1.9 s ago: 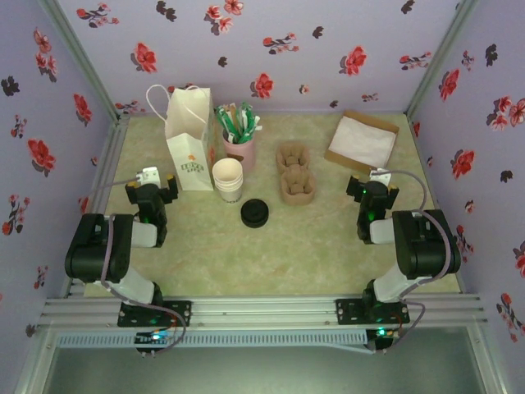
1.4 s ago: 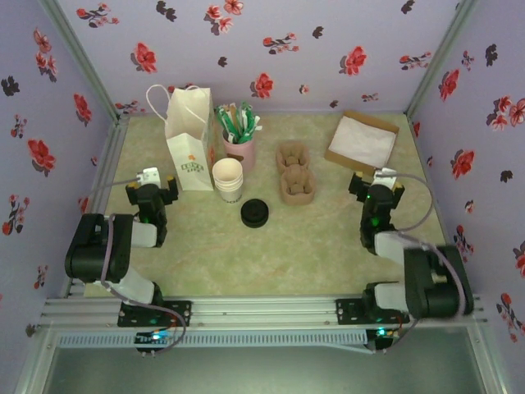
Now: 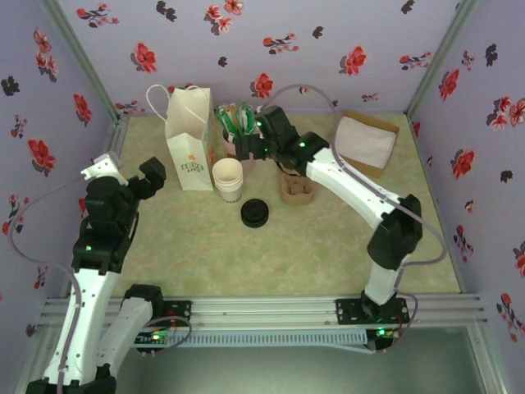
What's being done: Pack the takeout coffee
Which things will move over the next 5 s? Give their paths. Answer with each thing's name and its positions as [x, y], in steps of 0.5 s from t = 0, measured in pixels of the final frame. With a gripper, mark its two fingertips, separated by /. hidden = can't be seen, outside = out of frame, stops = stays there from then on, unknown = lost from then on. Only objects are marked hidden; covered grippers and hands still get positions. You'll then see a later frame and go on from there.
white paper cup: [228, 176] [228, 176] [228, 176] [227, 175] [226, 174] [226, 168] [227, 154] [246, 156] [289, 195] [316, 223] [328, 220]
robot's left gripper: [125, 175]/[153, 159] [124, 182]/[152, 166] [124, 181]/[152, 166] [125, 183]/[154, 168] [127, 182]/[156, 168] [132, 182]/[160, 168] [133, 183]/[161, 169] [132, 183]/[160, 168] [146, 178]/[171, 161] [165, 163]/[190, 149] [169, 160]/[196, 150]
robot's right gripper: [243, 145]/[273, 141] [233, 152]/[253, 146] [235, 166]/[246, 162] [234, 165]/[239, 163] [236, 162]/[236, 162] [237, 159]/[237, 159] [238, 146]/[238, 146] [254, 136]/[254, 136] [312, 192]/[313, 192] [330, 220]/[330, 220] [343, 215]/[343, 215]

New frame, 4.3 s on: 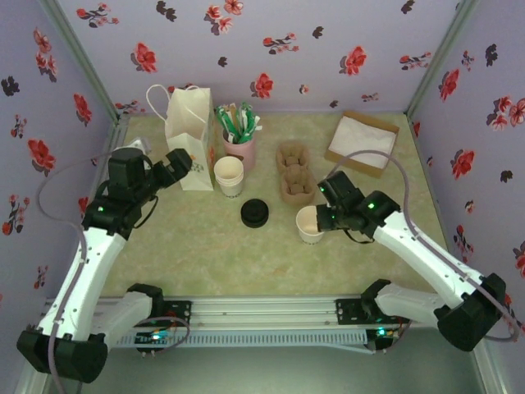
white paper cup: [310, 224] [325, 222] [331, 218] stops
robot's left gripper: [160, 171]/[185, 156] [170, 161]/[196, 150] [168, 160]/[195, 150] [165, 160]/[193, 150] [149, 164]/[179, 154] [144, 164]/[174, 153] stops
robot's right gripper: [326, 217]/[326, 217] [339, 218]/[339, 218] [345, 214]/[347, 214] [341, 198]/[359, 202] [281, 200]/[305, 196] [253, 215]/[280, 206] [244, 213]/[266, 204] stops

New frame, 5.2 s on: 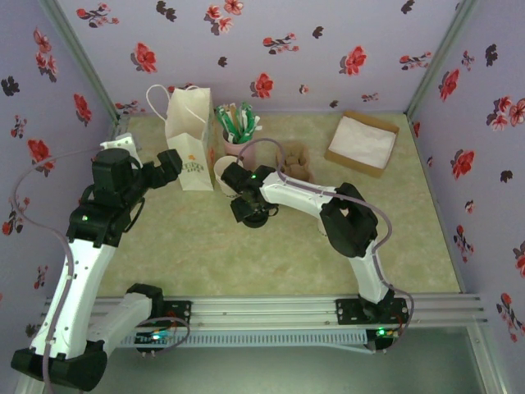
black cup lid: [254, 211] [253, 211] [253, 211] [254, 209] [256, 208] [266, 205] [284, 203] [313, 207] [333, 213] stops
robot's right gripper: [244, 214]/[266, 205] [243, 215]/[265, 207] [245, 214]/[264, 207] [245, 210]/[264, 203] [248, 209]/[267, 202] [255, 204]/[275, 197] [275, 201]/[295, 193] [307, 204]/[328, 199] [323, 211]/[344, 208] stops

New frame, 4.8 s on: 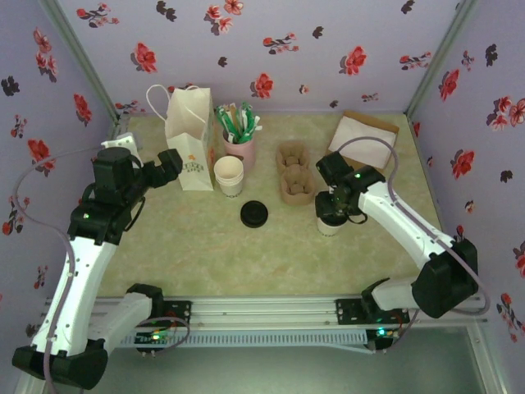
white paper cup: [331, 218] [331, 218] [331, 218] [331, 218] [331, 218] [331, 218] [330, 216] [330, 213] [327, 208] stops
black cup lid: [333, 213] [333, 214] [333, 214] [333, 214] [333, 214] [333, 214] [332, 213] [332, 208] [330, 203] stops
robot's right gripper: [325, 210]/[345, 209] [324, 211]/[344, 210] [324, 211]/[344, 210] [324, 211]/[344, 210] [324, 211]/[344, 210] [324, 212]/[345, 211] [325, 210]/[344, 210] [324, 206]/[344, 207] [321, 201]/[340, 203] stops

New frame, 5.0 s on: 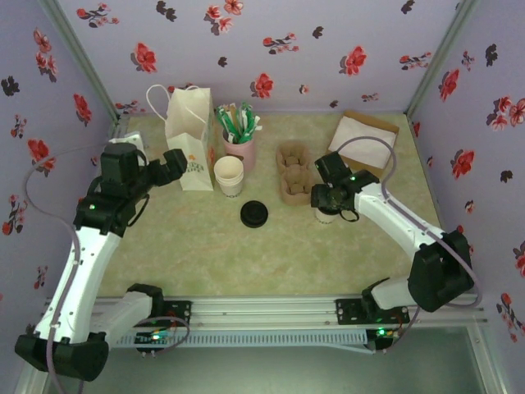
white paper cup: [327, 207] [328, 208] [327, 206] [326, 205] [330, 210] [336, 213] [341, 213] stops
black cup lid: [330, 203] [331, 203] [329, 202] [328, 200] [330, 206] [337, 211] [343, 210] stops
robot's left gripper: [148, 165]/[178, 155] [150, 165]/[180, 155] [152, 166]/[182, 156] [153, 167]/[183, 157] [154, 168]/[184, 158] [159, 168]/[188, 159] [160, 169]/[189, 159] [176, 165]/[205, 157] [248, 183]/[276, 184] [289, 197]/[312, 201] [304, 209]/[323, 213]
robot's right gripper: [320, 200]/[342, 202] [321, 202]/[343, 204] [320, 201]/[341, 203] [318, 199]/[341, 202] [320, 200]/[346, 203] [326, 209]/[353, 210] [330, 206]/[358, 208] [340, 196]/[366, 200] [359, 203]/[376, 211] [354, 199]/[368, 208] [352, 203]/[365, 210]

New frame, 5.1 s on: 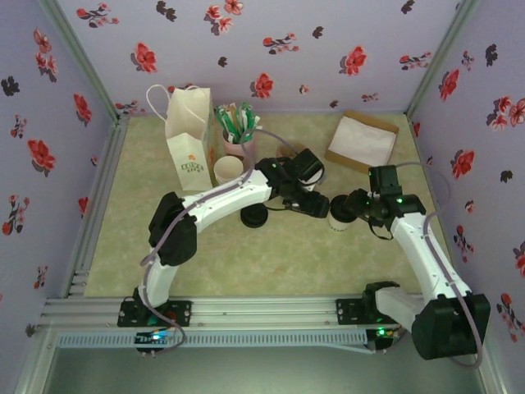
robot's left gripper: [306, 210]/[323, 214] [312, 216]/[329, 220] [310, 214]/[326, 213] [320, 209]/[333, 203] [321, 211]/[332, 205] [319, 213]/[330, 207] [320, 214]/[331, 207] [323, 213]/[334, 207] [321, 217]/[333, 211] stops

